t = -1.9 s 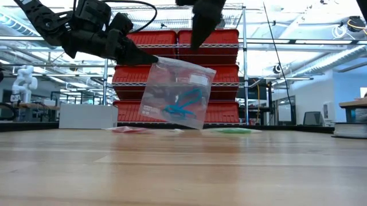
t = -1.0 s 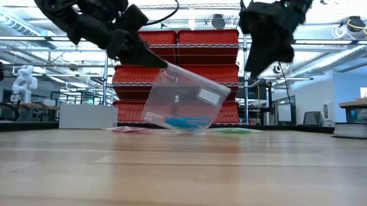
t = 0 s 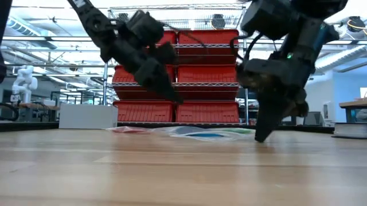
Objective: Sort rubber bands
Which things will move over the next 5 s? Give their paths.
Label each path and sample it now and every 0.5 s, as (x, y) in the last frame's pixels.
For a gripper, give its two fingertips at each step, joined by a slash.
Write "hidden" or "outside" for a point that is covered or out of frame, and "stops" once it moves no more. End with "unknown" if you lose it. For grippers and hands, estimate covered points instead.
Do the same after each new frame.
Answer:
clear zip bag with blue rubber bands: (205, 134) (193, 132) (193, 132) (192, 132) (194, 131) (197, 131) (200, 131) (200, 131) (196, 131) stops
robot's left gripper: (183, 99)/(183, 99) (176, 117)/(176, 117) (177, 115)/(177, 115) (180, 110)/(180, 110) (177, 114)/(177, 114) (183, 105)/(183, 105) (181, 107)/(181, 107) (182, 102)/(182, 102) (183, 96)/(183, 96) (188, 84)/(188, 84) (189, 84)/(189, 84)
robot's right gripper: (258, 136)/(258, 136) (245, 124)/(245, 124) (215, 102)/(215, 102) (220, 137)/(220, 137) (256, 109)/(256, 109) (225, 129)/(225, 129) (270, 119)/(270, 119) (232, 119)/(240, 122) (226, 129)/(230, 130) (229, 116)/(230, 117) (221, 126)/(235, 131)

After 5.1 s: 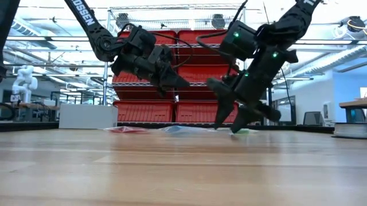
clear zip bag with blue rubber bands: (196, 131) (205, 123) (219, 105) (219, 105) (225, 96) (233, 82) (219, 102) stops
robot's left gripper: (189, 85)/(189, 85) (189, 78)/(189, 78) (191, 73)/(190, 72) (198, 75)/(197, 73) (198, 69)/(195, 66) (198, 66)/(198, 66) stops
robot's right gripper: (218, 129)/(232, 135) (218, 118)/(219, 118) (224, 80)/(224, 80) (225, 78)/(225, 78) (225, 77)/(225, 77) (218, 64)/(218, 65) (201, 58)/(204, 62) (202, 66)/(203, 67) (205, 68)/(206, 69) (202, 63)/(206, 67) (203, 77)/(205, 78)

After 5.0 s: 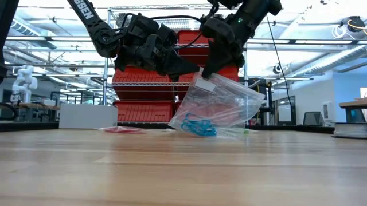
clear zip bag with blue rubber bands: (217, 104) (218, 104) (217, 105) (216, 106) (217, 106) (222, 114) (229, 123) (235, 133) (226, 134) (216, 134) (208, 134)
clear zip bag with red rubber bands: (132, 130) (132, 130) (132, 130) (132, 130) (132, 130) (132, 130) (132, 130) (132, 130) (132, 130) (110, 131) (97, 132)
robot's left gripper: (198, 69)/(198, 69) (198, 69)/(198, 69) (198, 69)/(198, 69) (197, 71)/(197, 71) (197, 72)/(197, 72) (196, 80)/(196, 80) (196, 81)/(196, 81) (156, 101)/(156, 101) (119, 129)/(119, 129) (96, 140)/(96, 140) (111, 114)/(111, 114)
robot's right gripper: (203, 77)/(205, 78) (202, 70)/(204, 72) (202, 70)/(203, 72) (216, 79)/(216, 79) (244, 88)/(245, 88) (268, 93)/(268, 93) (265, 93)/(266, 93) (235, 111)/(240, 113) (226, 137)/(227, 137) (211, 129)/(211, 129) (204, 111)/(204, 111)

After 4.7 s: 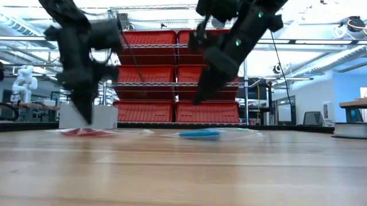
clear zip bag with blue rubber bands: (214, 134) (203, 134) (193, 135) (189, 135) stops
clear zip bag with green rubber bands: (229, 131) (229, 131) (229, 131) (229, 131) (237, 131) (250, 131) (277, 133) (297, 137) stops
robot's left gripper: (84, 130)/(84, 130) (121, 120)/(121, 120) (116, 119)/(116, 119) (103, 135)/(103, 135) (114, 112)/(114, 112) (114, 112)/(114, 112) (111, 115)/(111, 115) (115, 106)/(115, 106) (125, 95)/(125, 94) (145, 43)/(145, 43) (130, 38)/(130, 38)
robot's right gripper: (197, 108)/(197, 108) (215, 132)/(215, 132) (191, 137)/(191, 137) (204, 100)/(204, 100) (221, 116)/(221, 116) (232, 134)/(232, 134) (274, 138)/(274, 138) (285, 136)/(285, 136) (272, 107)/(273, 107) (249, 80)/(249, 80) (254, 51)/(254, 51)

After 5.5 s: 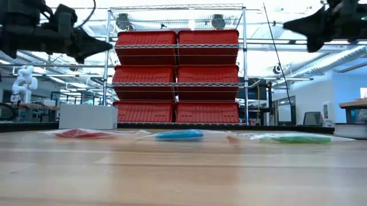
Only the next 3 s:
robot's left gripper: (115, 52)/(115, 51) (108, 51)/(108, 51) (103, 53)/(103, 52) (101, 63)/(101, 63) (100, 67)/(100, 66) stops
robot's right gripper: (278, 29)/(278, 29) (276, 45)/(276, 45) (277, 50)/(277, 50) (276, 70)/(276, 70) stops

